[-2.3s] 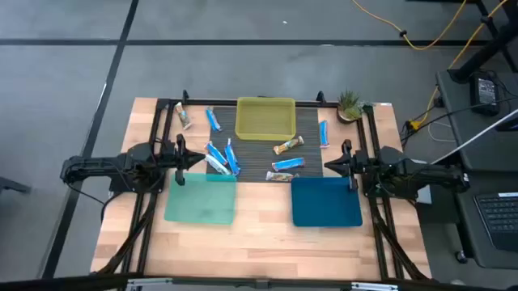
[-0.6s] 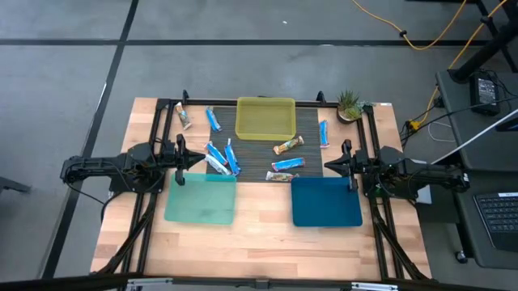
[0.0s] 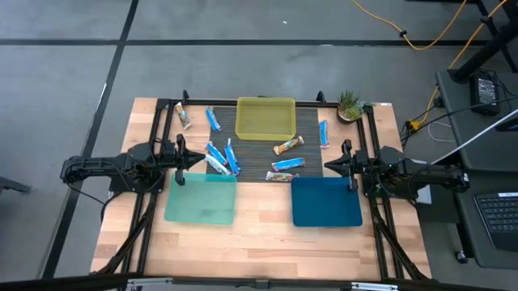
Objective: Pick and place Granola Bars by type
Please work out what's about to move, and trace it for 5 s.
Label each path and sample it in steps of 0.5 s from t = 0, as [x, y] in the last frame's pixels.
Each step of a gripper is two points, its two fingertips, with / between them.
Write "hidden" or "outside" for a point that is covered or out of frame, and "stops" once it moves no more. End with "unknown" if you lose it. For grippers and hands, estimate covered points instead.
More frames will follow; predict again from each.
robot's left gripper: [206, 156]/[206, 157] [206, 156]/[206, 157] [206, 157]/[206, 157] [206, 157]/[206, 157] [205, 148]/[205, 148] [197, 133]/[197, 134] [184, 118]/[184, 118] [203, 108]/[204, 109] [210, 118]/[215, 125] [205, 133]/[207, 145] [216, 141]/[215, 151]
robot's right gripper: [325, 165]/[325, 164] [325, 165]/[325, 164] [325, 165]/[325, 164] [325, 165]/[325, 164] [325, 165]/[325, 164] [332, 147]/[332, 146] [337, 125]/[339, 121] [327, 119]/[331, 113] [321, 116]/[325, 109] stops

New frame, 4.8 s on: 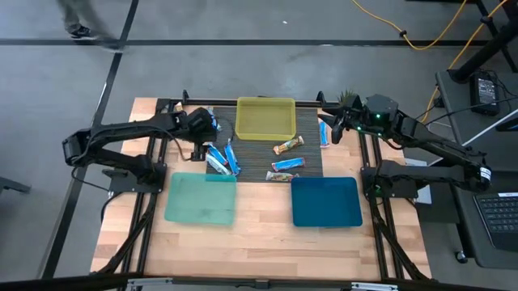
robot's left gripper: [212, 136]/[212, 147] [223, 151]/[220, 161] [226, 156]/[223, 166] [225, 158]/[223, 167] [226, 160]/[225, 164] [224, 162]/[224, 164] [226, 161]/[226, 161] [234, 151]/[234, 151] [222, 156]/[222, 158] [227, 161]/[223, 168] [229, 164]/[226, 170]

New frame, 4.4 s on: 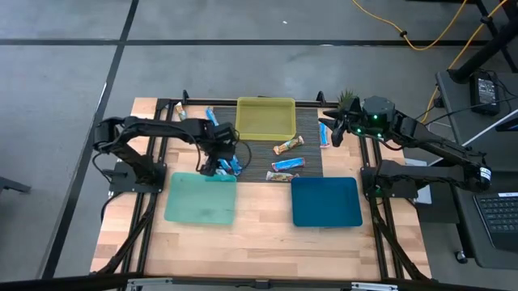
blue granola bar: [220, 158] hidden hidden hidden [226, 154] hidden [219, 158] [219, 169] hidden hidden [210, 200]
robot's left gripper: [225, 160]/[222, 167] [229, 163]/[226, 170] [227, 167]/[227, 168] [229, 167]/[229, 167] [241, 145]/[241, 145] [240, 131]/[240, 131] [228, 153]/[228, 153] [227, 179]/[227, 179] [221, 193]/[221, 193] [220, 197]/[220, 197] [221, 202]/[221, 202]

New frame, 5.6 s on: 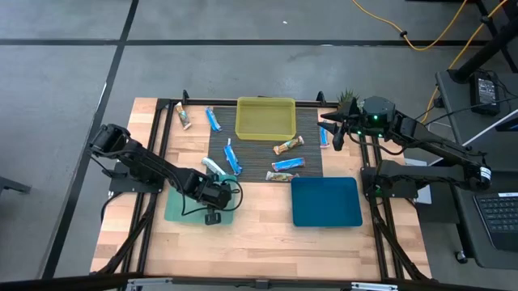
robot's left gripper: [222, 203]/[222, 205] [226, 198]/[227, 203] [222, 181]/[224, 187] [219, 146]/[222, 150] [213, 128]/[218, 130] [212, 115]/[217, 116] [212, 113]/[217, 113] [209, 114]/[216, 116] [207, 118]/[217, 119] [208, 119]/[218, 121] [213, 120]/[215, 121]
robot's right gripper: [318, 123]/[320, 117] [318, 124]/[321, 117] [318, 124]/[321, 117] [318, 124]/[321, 117] [316, 117]/[319, 109] stops

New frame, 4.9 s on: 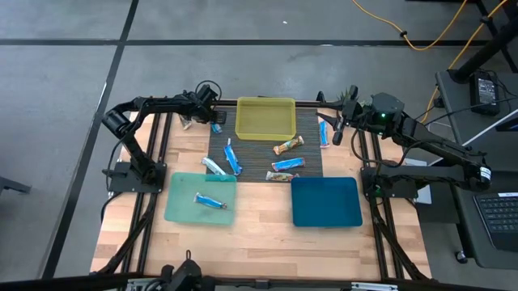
blue granola bar: [215, 121] [222, 102] [225, 91] [242, 80] [255, 86] [257, 104] [255, 111] [253, 119] stops
robot's left gripper: [212, 120]/[216, 121] [221, 105]/[221, 105] [224, 89]/[224, 90] [249, 75]/[249, 76] [255, 90]/[255, 90] [258, 106]/[258, 107] [255, 120]/[255, 121] [252, 120]/[253, 121] [252, 118]/[254, 120] [264, 109]/[265, 112] [263, 97]/[265, 101]

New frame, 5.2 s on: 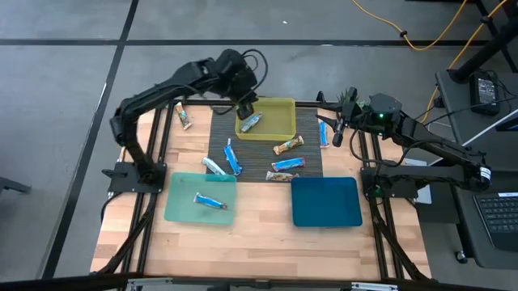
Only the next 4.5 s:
blue granola bar: [232, 158] [232, 158] [232, 158] [232, 158] [233, 158] [233, 158] [236, 158] [240, 157] [250, 137] [251, 126]
robot's left gripper: [256, 96]/[257, 100] [246, 121]/[246, 125] [240, 151]/[240, 154] [235, 165]/[234, 168] [234, 159]/[230, 165] [237, 156]/[230, 166] [238, 160]/[232, 169] [236, 156]/[235, 159] [246, 138]/[246, 139] [252, 119]/[252, 121]
robot's right gripper: [316, 116]/[319, 107] [316, 116]/[319, 107] [316, 117]/[319, 109] [316, 118]/[319, 110] [316, 118]/[319, 110] [316, 118]/[319, 110] [317, 119]/[319, 111] [317, 119]/[320, 112] [316, 119]/[319, 112] [301, 121]/[302, 113]

